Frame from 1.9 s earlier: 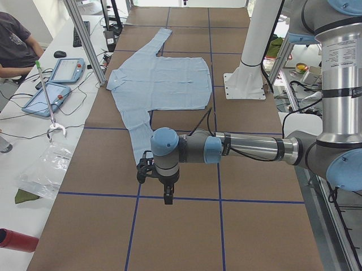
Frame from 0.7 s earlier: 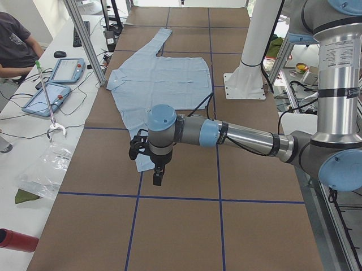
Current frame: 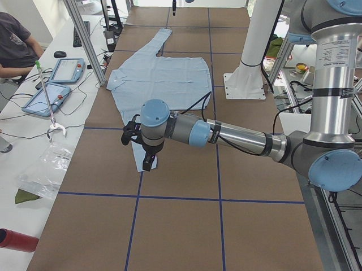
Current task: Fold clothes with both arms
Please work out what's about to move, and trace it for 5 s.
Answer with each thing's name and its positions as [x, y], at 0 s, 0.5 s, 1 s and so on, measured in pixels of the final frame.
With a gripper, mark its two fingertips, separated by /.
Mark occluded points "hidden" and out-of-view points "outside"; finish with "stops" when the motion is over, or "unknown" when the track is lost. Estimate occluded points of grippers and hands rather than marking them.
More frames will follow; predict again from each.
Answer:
robot's left gripper: [149, 167]/[156, 149] [148, 167]/[155, 148] [147, 167]/[155, 148] [147, 166]/[154, 148] [146, 166]/[154, 147] [145, 165]/[153, 146] [145, 164]/[153, 146] [145, 165]/[152, 146] [144, 168]/[152, 149] [144, 171]/[151, 152] [145, 175]/[152, 156]
robot's right gripper: [175, 15]/[175, 12] [171, 25]/[171, 20] [171, 30]/[170, 25] [171, 31]/[171, 28] [171, 32]/[171, 28] [171, 33]/[171, 30] [171, 33]/[170, 31] [168, 30]/[168, 30] [162, 26]/[162, 25] [154, 24]/[154, 24] [147, 35]/[147, 35]

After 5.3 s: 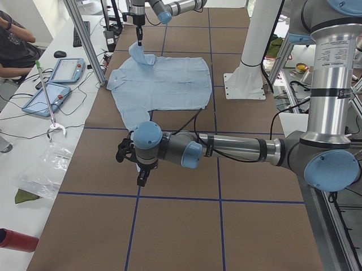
robot's left gripper: [144, 180]/[151, 161] [143, 187]/[150, 167] [143, 188]/[150, 168] [142, 187]/[149, 167] [140, 182]/[145, 163] [146, 175]/[146, 156] [156, 168]/[153, 152] [157, 170]/[154, 157] [156, 170]/[153, 160] stops
robot's right gripper: [141, 45]/[141, 45] [141, 62]/[141, 61] [147, 79]/[147, 79] [150, 88]/[147, 83] [151, 84]/[150, 76] [156, 66]/[155, 58] [162, 47]/[160, 39] [164, 42]/[162, 35] stops

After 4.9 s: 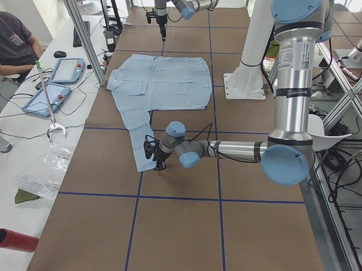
light blue long-sleeved shirt: [156, 94] [156, 94] [156, 94] [156, 94] [156, 93] [156, 91] [157, 89] [157, 87] [158, 85] stops
robot's left gripper: [156, 169]/[154, 161] [156, 170]/[155, 162] [156, 168]/[155, 164] [155, 163]/[155, 163] [154, 153]/[154, 153] [143, 128]/[143, 128] [134, 94]/[134, 94] [130, 70]/[130, 70] [143, 57]/[143, 57] [151, 61]/[151, 61] [153, 59]/[153, 59]
robot's right gripper: [165, 41]/[163, 34] [165, 41]/[163, 34] [165, 41]/[163, 34] [165, 41]/[163, 34] [167, 40]/[165, 33] [169, 39]/[167, 32] [171, 34]/[169, 28] [171, 28]/[169, 22] stops

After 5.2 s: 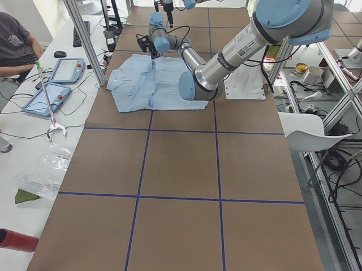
robot's left gripper: [153, 59]/[153, 59] [150, 58]/[150, 58] [149, 57]/[149, 57] [147, 57]/[147, 57] [147, 55]/[147, 55] [147, 57]/[147, 57] [154, 49]/[154, 48] [158, 57]/[155, 47] [158, 64]/[155, 52] [163, 75]/[160, 63] [171, 80]/[169, 68]
robot's right gripper: [172, 28]/[171, 22] [173, 28]/[171, 22] [173, 28]/[171, 22] [173, 28]/[171, 21] [173, 28]/[171, 21] [173, 28]/[172, 22] [173, 28]/[171, 22] [173, 28]/[171, 21] [173, 28]/[172, 23] [173, 35]/[173, 29] [185, 47]/[185, 41]

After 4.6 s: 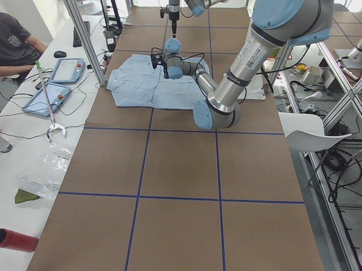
robot's left gripper: [164, 77]/[162, 65] [172, 81]/[170, 69] [173, 83]/[171, 71] [174, 84]/[172, 71] [174, 85]/[172, 73] [174, 86]/[172, 73] [174, 85]/[172, 73] [174, 86]/[172, 74] [174, 86]/[172, 74] [174, 88]/[172, 76] [180, 96]/[177, 84]
robot's right gripper: [174, 37]/[174, 32] [189, 50]/[189, 44] [199, 58]/[199, 52] [199, 61]/[199, 55] [201, 61]/[200, 57] [201, 61]/[201, 58] [201, 61]/[201, 57] [200, 59]/[200, 58] stops

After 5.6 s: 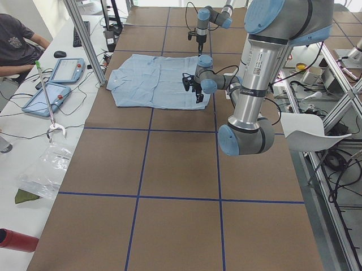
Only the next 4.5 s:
robot's left gripper: [197, 103]/[193, 93] [202, 108]/[198, 99] [205, 109]/[202, 102] [205, 110]/[203, 104] [204, 107]/[204, 107] [205, 103]/[205, 103] [203, 99]/[203, 99] [196, 99]/[196, 99] [193, 99]/[193, 99] [192, 98]/[192, 98]
robot's right gripper: [200, 57]/[200, 57] [200, 57]/[200, 57] [200, 57]/[200, 57] [200, 57]/[200, 57] [200, 56]/[200, 56] [200, 55]/[200, 55] [197, 51]/[197, 51] [194, 48]/[194, 48] [192, 48]/[192, 48] [191, 47]/[191, 47]

